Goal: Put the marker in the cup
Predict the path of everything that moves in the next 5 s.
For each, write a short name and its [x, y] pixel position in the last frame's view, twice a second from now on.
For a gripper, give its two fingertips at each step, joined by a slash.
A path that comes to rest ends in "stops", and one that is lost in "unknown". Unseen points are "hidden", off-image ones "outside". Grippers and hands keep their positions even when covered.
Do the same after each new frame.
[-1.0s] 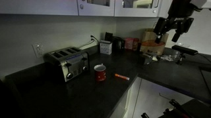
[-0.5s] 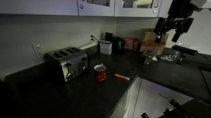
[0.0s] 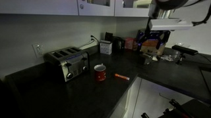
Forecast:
gripper: [156, 48]/[140, 48] [146, 58]/[132, 56] [135, 65]/[125, 61] [127, 65]/[121, 60] [127, 65]/[122, 60] [129, 71]/[127, 65] [129, 78]/[128, 72] [129, 80]/[129, 74] [129, 80]/[129, 76] [129, 80]/[129, 78] [130, 77]/[130, 76]

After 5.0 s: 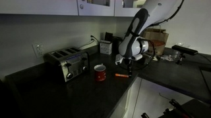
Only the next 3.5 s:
orange marker: [123, 76] [119, 67] [115, 65] [110, 65] [106, 65] [103, 66] [101, 68] [101, 68]
gripper: [130, 77]/[130, 76] [127, 67]/[126, 65] [122, 56]/[121, 55] [116, 57]/[114, 55] [113, 61]/[111, 59] [110, 64]/[108, 62] [109, 64]/[105, 62] [112, 64]/[106, 57]

